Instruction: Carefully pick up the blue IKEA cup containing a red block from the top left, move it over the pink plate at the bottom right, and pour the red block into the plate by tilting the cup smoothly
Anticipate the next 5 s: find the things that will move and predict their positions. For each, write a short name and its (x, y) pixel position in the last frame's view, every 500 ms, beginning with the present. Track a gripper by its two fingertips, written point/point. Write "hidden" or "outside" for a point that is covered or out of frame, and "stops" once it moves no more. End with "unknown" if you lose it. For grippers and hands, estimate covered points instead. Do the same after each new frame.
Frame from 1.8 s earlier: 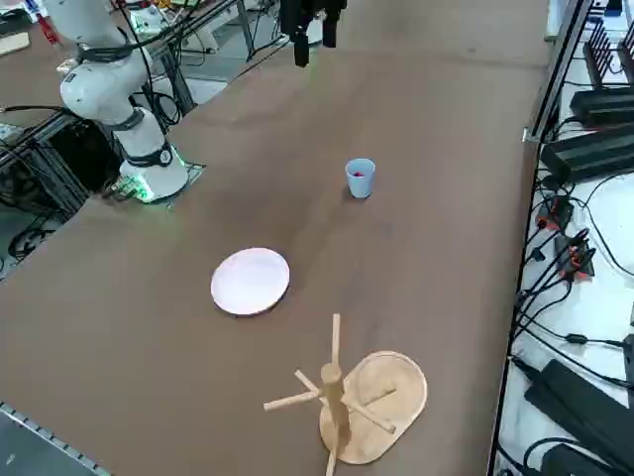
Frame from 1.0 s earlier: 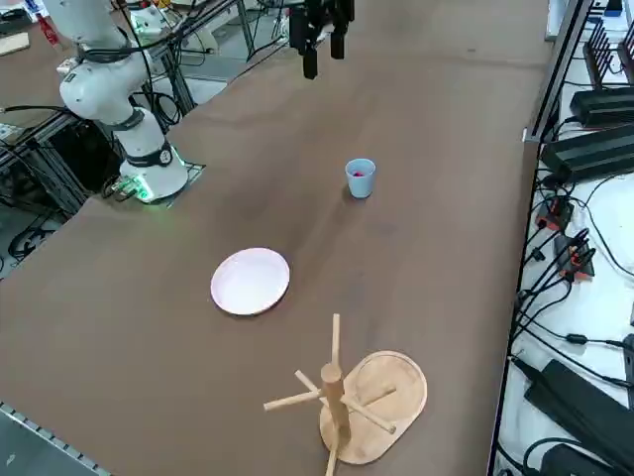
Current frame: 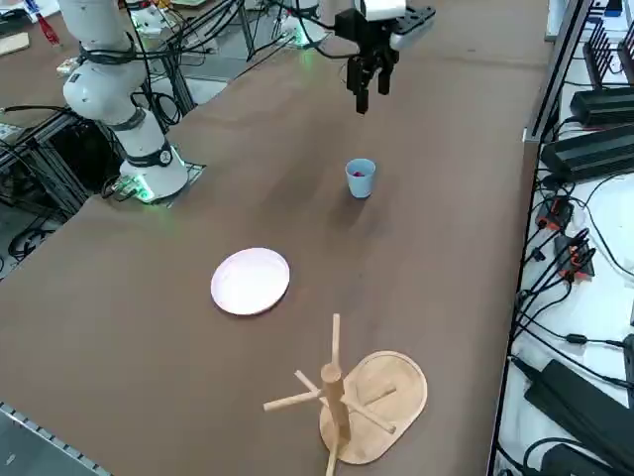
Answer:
gripper: (361, 110)/(384, 92) (373, 128)/(395, 109) (366, 144)/(386, 126) (363, 147)/(381, 130) (364, 157)/(381, 140) (363, 162)/(380, 144) (363, 164)/(380, 146) (363, 166)/(379, 149) (363, 171)/(379, 154) stops

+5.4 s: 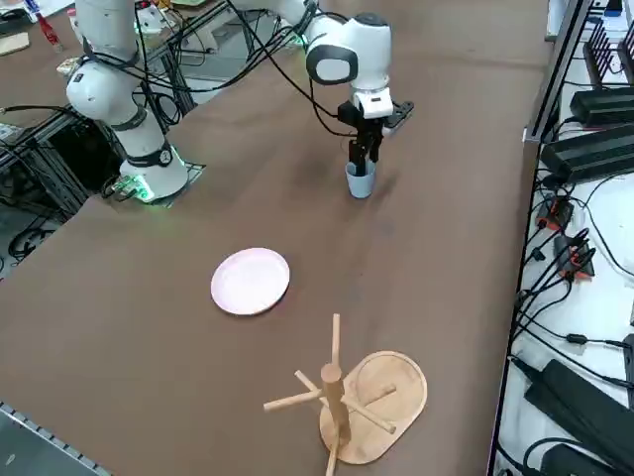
blue plastic cup: (361, 178) (359, 178) (357, 179) (350, 175) (338, 166) (315, 176) (292, 185) (268, 195) (261, 200) (253, 205) (250, 210)
red block: hidden hidden (356, 183) (349, 179) (337, 171) (314, 179) (292, 188) (269, 197) hidden hidden hidden
gripper: (361, 175)/(374, 161) (368, 170)/(368, 169) (367, 170)/(368, 169) (359, 164)/(360, 163) (345, 155)/(346, 154) (323, 159)/(323, 159) (300, 166)/(301, 166) (282, 181)/(282, 181) (264, 194)/(265, 194) (254, 197)/(255, 196) (247, 195)/(247, 194)

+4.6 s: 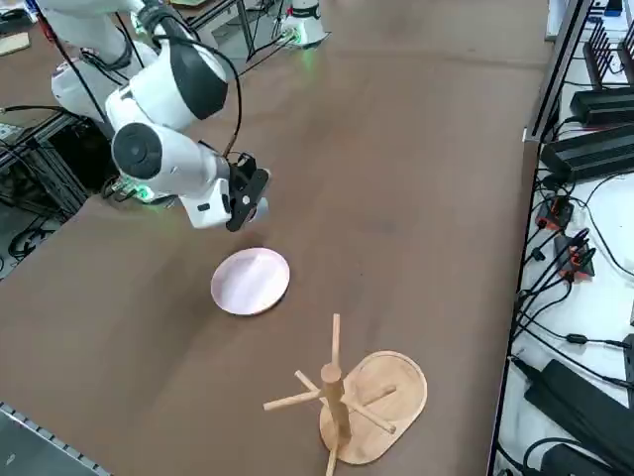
blue plastic cup: (252, 206) (249, 211) (247, 215) (247, 215) (248, 212) (248, 210) (248, 209) (247, 208) (244, 211) (241, 214) (244, 217)
red block: hidden hidden (245, 221) (245, 219) (246, 216) (245, 215) (245, 214) (245, 213) (240, 230) (234, 253) (229, 270)
gripper: (253, 193)/(254, 193) (246, 196)/(246, 196) (244, 207)/(244, 206) (239, 205)/(239, 205) (241, 204)/(241, 203) (235, 203)/(235, 202) (239, 206)/(239, 205) (236, 199)/(236, 198) (233, 206)/(232, 206) (229, 210)/(228, 209) (227, 211)/(227, 211)

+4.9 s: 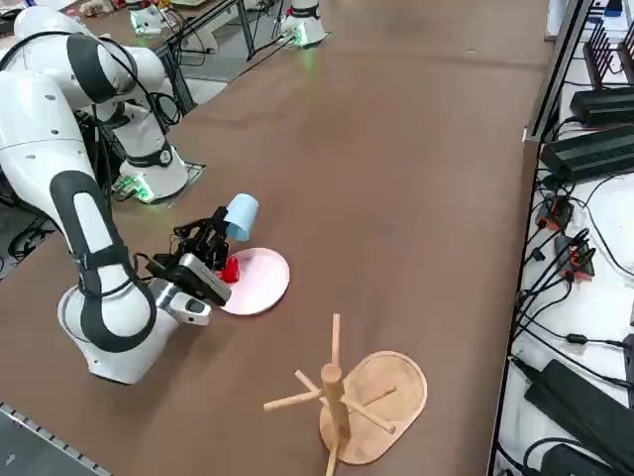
blue plastic cup: (239, 216) (259, 221) (279, 226) (292, 225) (303, 212) (314, 191) (328, 159) (339, 155) (350, 160) (358, 166) (360, 170)
gripper: (227, 212)/(227, 211) (241, 215)/(240, 215) (272, 214)/(272, 213) (294, 217)/(294, 216) (308, 201)/(308, 200) (324, 179)/(324, 179) (339, 147)/(340, 147) (353, 117)/(353, 116) (366, 135)/(366, 135) (369, 158)/(370, 158) (371, 161)/(372, 160)

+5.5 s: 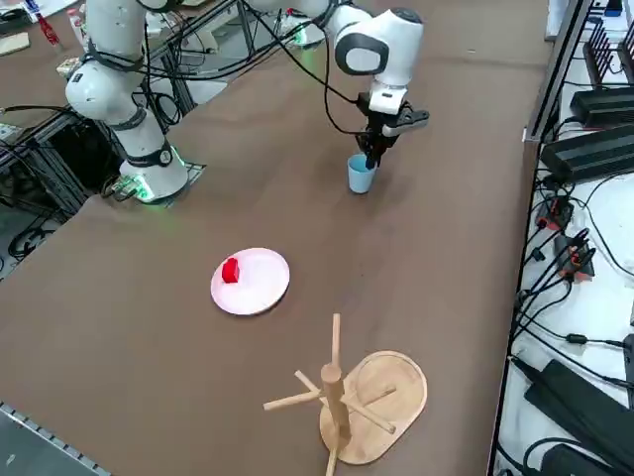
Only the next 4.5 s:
gripper: (372, 166)/(373, 166) (371, 168)/(376, 166) (369, 167)/(384, 163) (377, 153)/(402, 142) (392, 134)/(415, 114) (357, 140)/(379, 118) (309, 102)/(341, 80) (295, 73)/(329, 53) (286, 63)/(319, 42) (280, 63)/(315, 41)

